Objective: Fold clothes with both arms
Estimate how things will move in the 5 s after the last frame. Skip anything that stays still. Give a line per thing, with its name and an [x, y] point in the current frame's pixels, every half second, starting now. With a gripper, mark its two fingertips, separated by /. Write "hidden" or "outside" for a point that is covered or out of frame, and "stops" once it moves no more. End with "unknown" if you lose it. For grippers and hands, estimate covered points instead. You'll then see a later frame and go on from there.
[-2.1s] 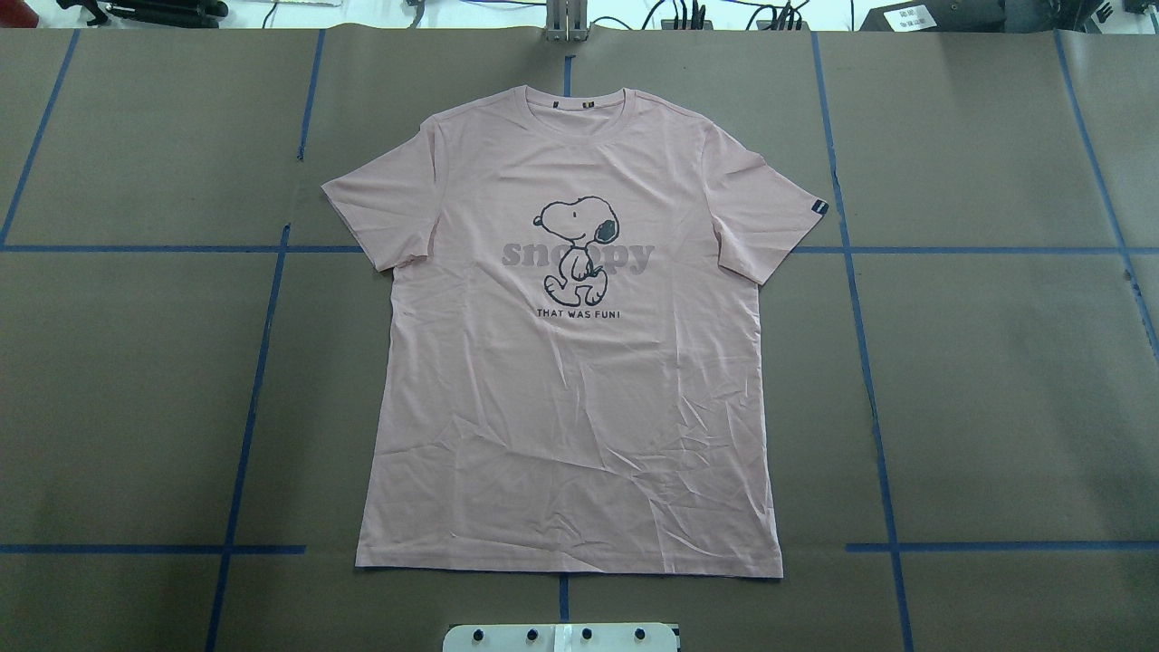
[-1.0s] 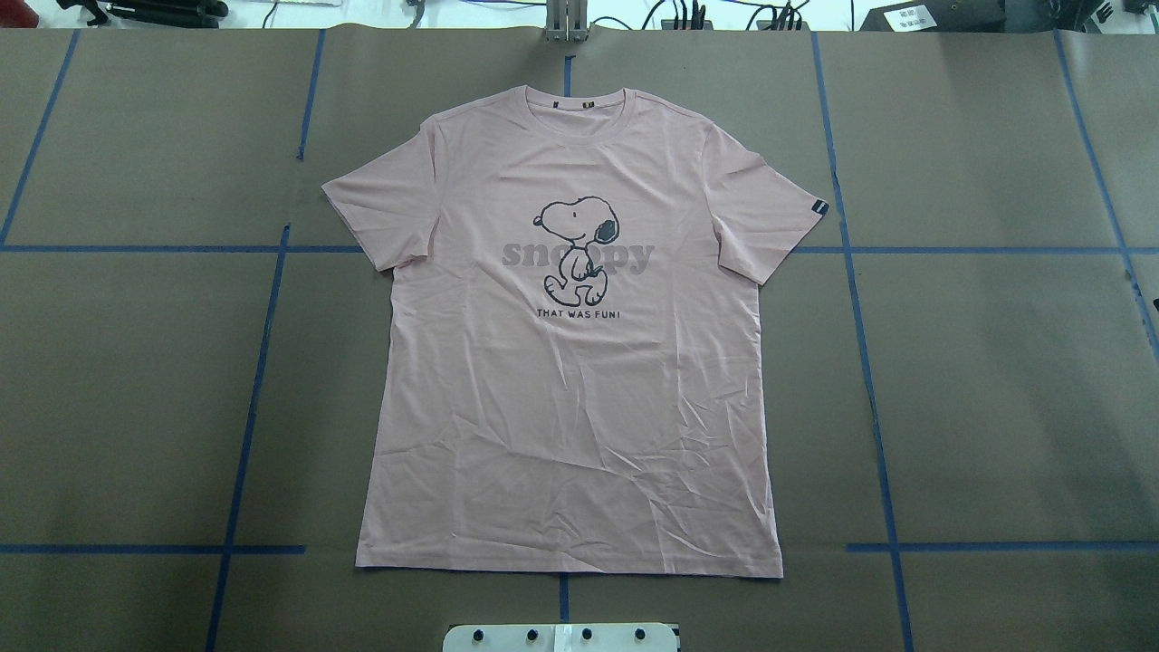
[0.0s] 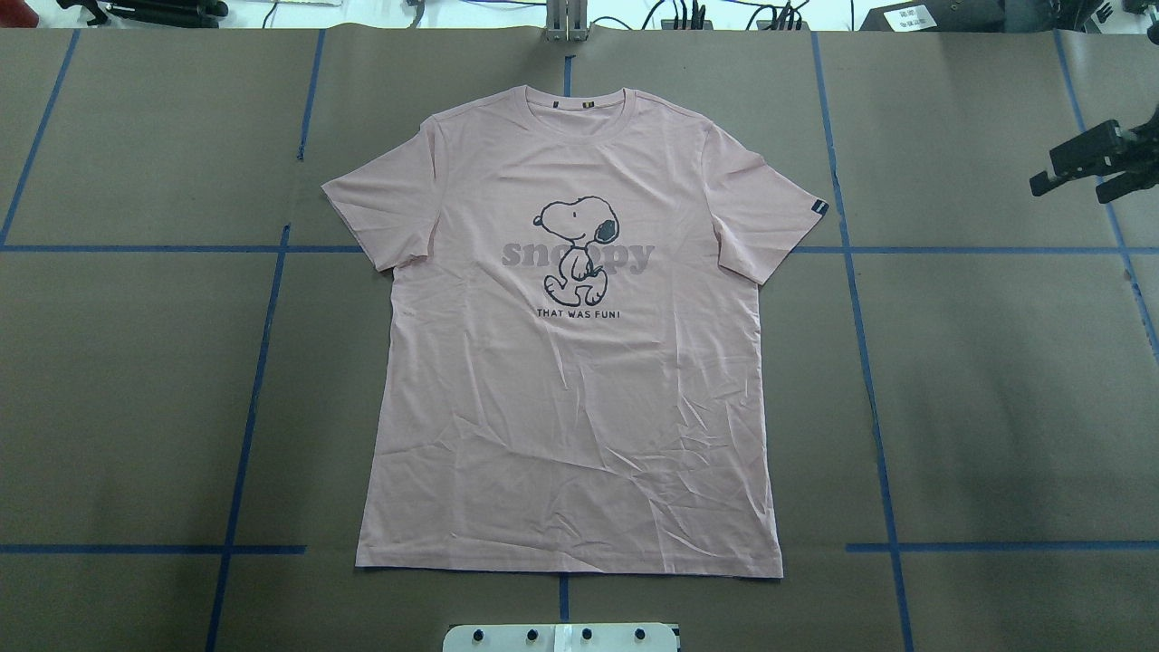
robot's right gripper: [1029, 188]/[1090, 195] [871, 136]/[932, 153] [781, 154]/[832, 174] [784, 172]/[824, 188] [801, 177]/[838, 192] [801, 187]/[836, 201] [806, 195]/[828, 203] [812, 199]/[814, 200] [755, 189]/[756, 190] [708, 178]/[710, 179] [675, 176]/[706, 186]

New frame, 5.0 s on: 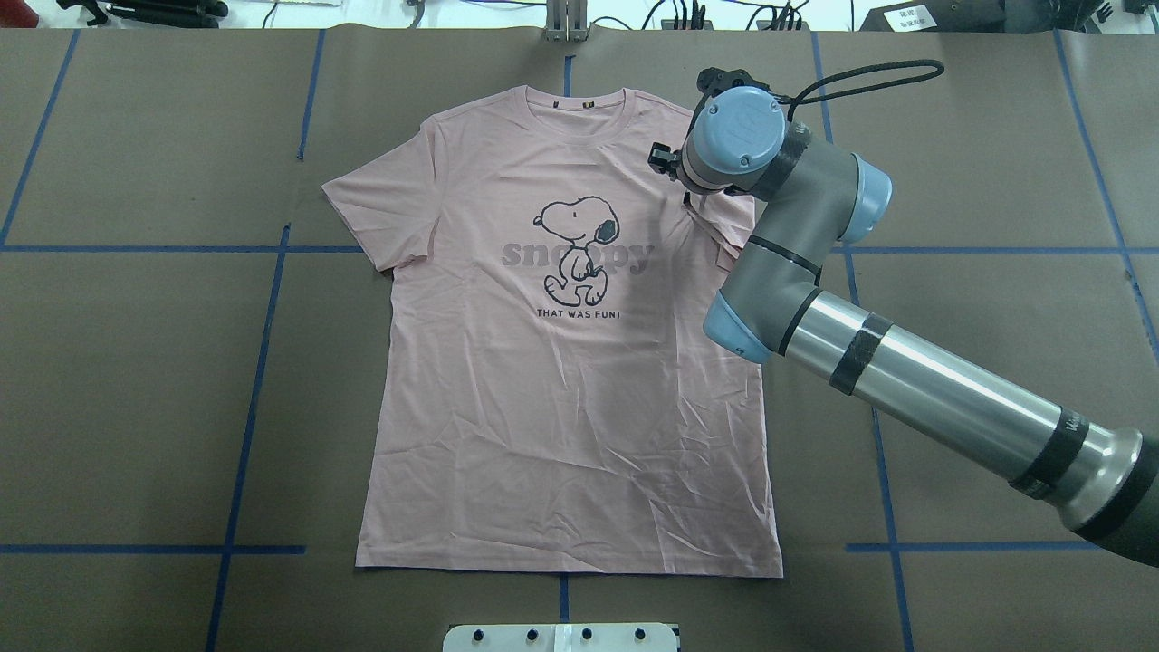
robot's left gripper: outside outside [146, 188]/[195, 189] [245, 165]/[292, 173] [280, 162]/[324, 167] [307, 180]/[342, 184] [332, 181]/[332, 182] [373, 176]/[373, 176] [463, 184]/[463, 183] [479, 170]/[480, 170] [474, 170]/[492, 166]
robot's right gripper: [676, 177]/[706, 186] [662, 174]/[721, 193] [690, 193]/[751, 215] [737, 224]/[800, 248] [751, 231]/[814, 255] [746, 231]/[809, 255] [745, 231]/[808, 255] [745, 234]/[808, 257] [746, 238]/[809, 261] [744, 241]/[807, 263] [735, 246]/[797, 270]

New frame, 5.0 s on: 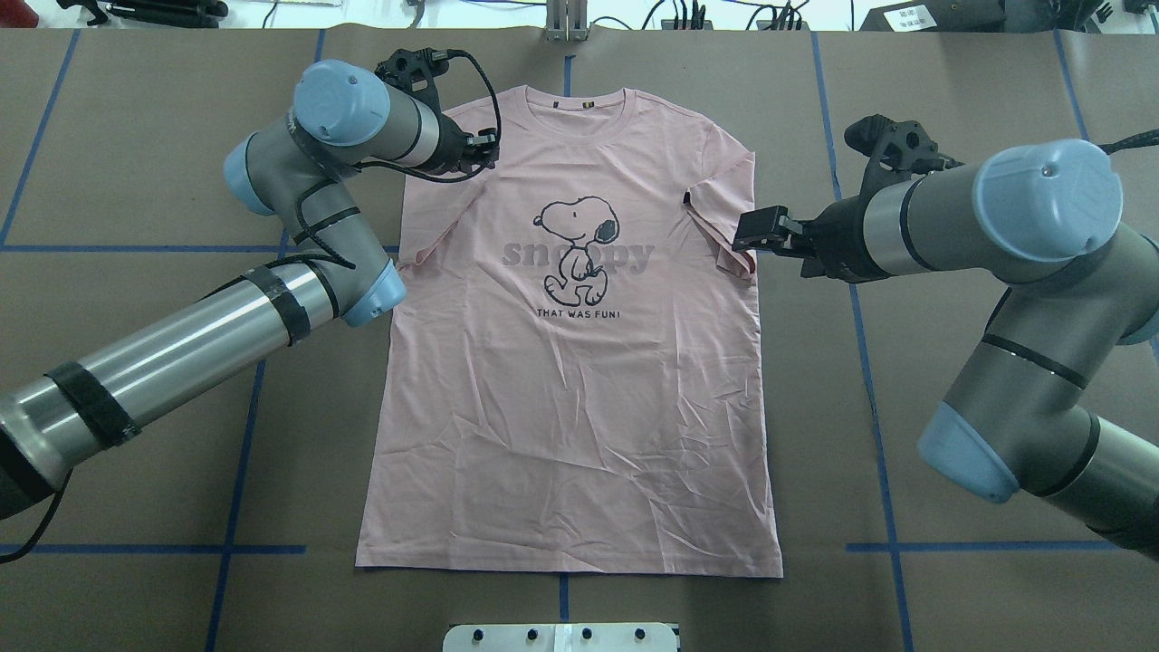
robot's left gripper: [474, 170]/[491, 165] [479, 226]/[502, 219] [478, 240]/[502, 232] [478, 242]/[503, 233] [478, 244]/[503, 235] [476, 245]/[501, 236] [473, 247]/[498, 237] [469, 249]/[494, 239] [469, 249]/[495, 239] [455, 310]/[481, 296] [396, 449]/[441, 428]
robot's right gripper: [736, 246]/[798, 269] [679, 356]/[739, 389] [695, 475]/[748, 506] [719, 516]/[765, 547] [731, 528]/[770, 555] [750, 537]/[788, 562] [749, 545]/[792, 574] [750, 558]/[786, 582] [764, 568]/[765, 569] [756, 564]/[757, 565] [752, 564]/[753, 565]

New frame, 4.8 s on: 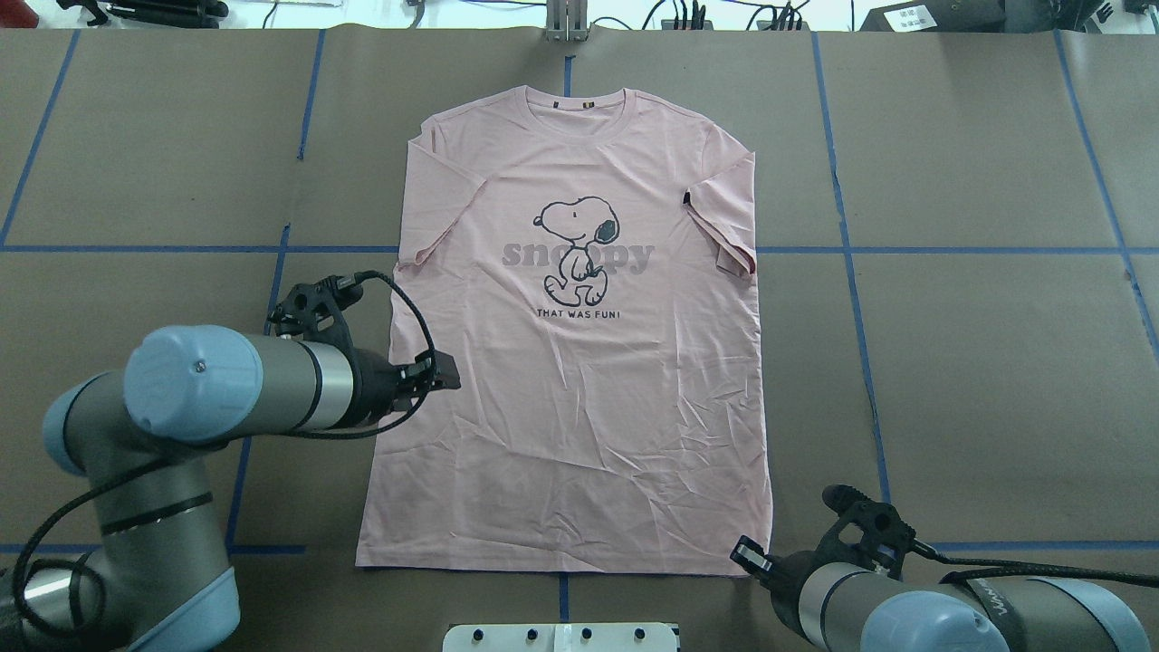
pink Snoopy T-shirt: [572, 337] [572, 337] [572, 337] [572, 337] [574, 339] [576, 341] [576, 356] [570, 353] [568, 309] [567, 284] [565, 259]
robot's left gripper: [416, 402]/[454, 385] [365, 510]/[410, 488] [360, 552]/[405, 529] [352, 567]/[397, 543] [359, 564]/[387, 548] [376, 557]/[378, 556] [384, 589]/[386, 588] [372, 581]/[374, 580] [364, 401]/[365, 400] [364, 276]/[366, 275] [364, 232]/[366, 231]
robot's right gripper: [754, 564]/[755, 565] [748, 564]/[749, 565] [747, 564]/[749, 565] [747, 563]/[748, 563] [747, 561]/[748, 562] [749, 559]/[750, 560] [772, 569]/[773, 570] [780, 526]/[781, 527] [734, 350]/[735, 351] [749, 215]/[750, 216] [735, 167]/[736, 168]

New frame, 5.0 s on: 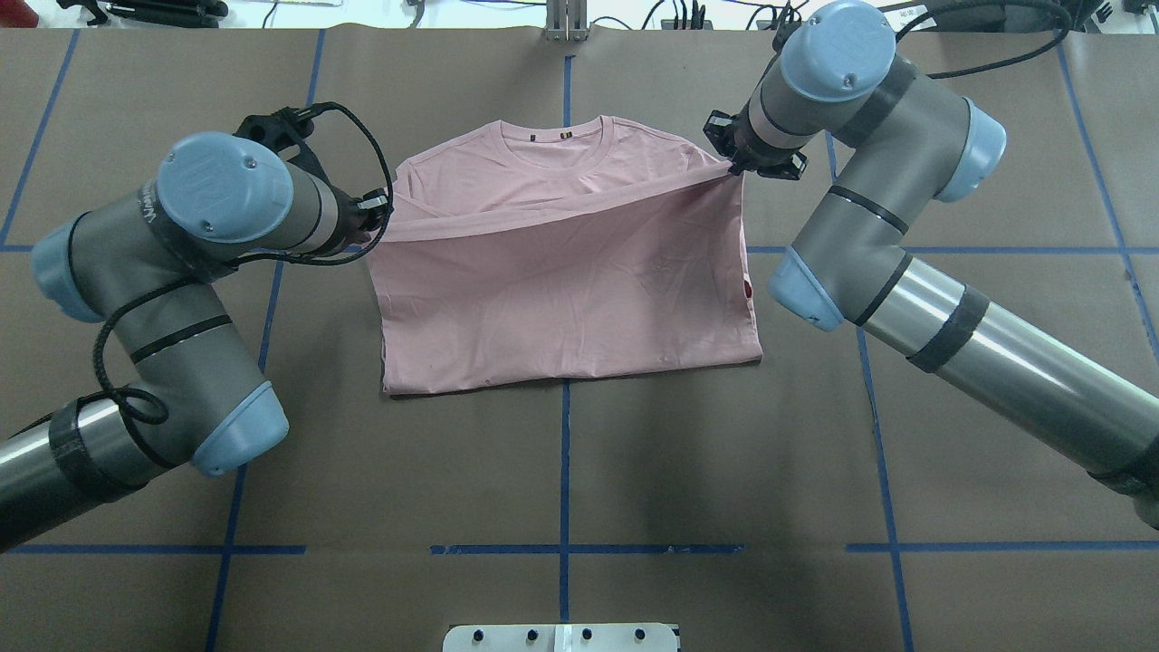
pink Snoopy T-shirt: [565, 259] [563, 248] [560, 239] stops
robot's left gripper: [363, 233]/[365, 233] [377, 177]/[378, 176] [373, 151]/[374, 150] [374, 152]/[375, 152] [372, 156]/[385, 149] [360, 179]/[413, 151] [383, 191]/[433, 157] [390, 195]/[439, 160] stops
robot's right gripper: [735, 168]/[737, 169] [727, 155]/[728, 155] [723, 155]/[724, 156] [717, 163]/[718, 164] [698, 161]/[724, 171] [690, 158]/[748, 180] [693, 244]/[750, 273] [699, 270]/[746, 305] [720, 297]/[760, 331] [715, 315]/[752, 345] [717, 321]/[749, 347]

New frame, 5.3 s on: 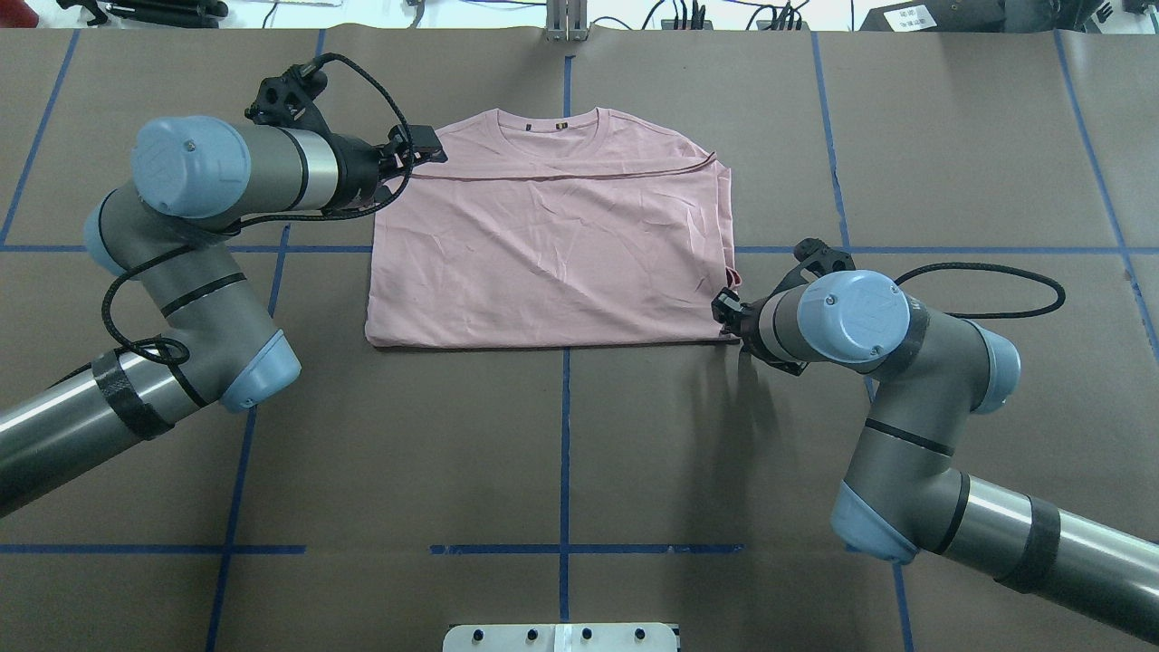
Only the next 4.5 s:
pink Snoopy T-shirt: [552, 235] [557, 238] [563, 243] [605, 289] [654, 368] [665, 397] stops
robot's left gripper: [393, 192]/[442, 155] [394, 192]/[442, 154] [395, 192]/[443, 154] [401, 192]/[448, 152] [405, 191]/[452, 151] [425, 244]/[473, 202] [425, 368]/[482, 331] [407, 396]/[462, 365] [414, 404]/[463, 376] [441, 391]/[443, 390]
robot's right gripper: [724, 327]/[745, 344] [735, 337]/[735, 337] [752, 344]/[752, 345] [792, 405]/[792, 406] [793, 558]/[793, 558] [779, 561]/[808, 584] [768, 415]/[823, 476] [770, 378]/[821, 439] stops

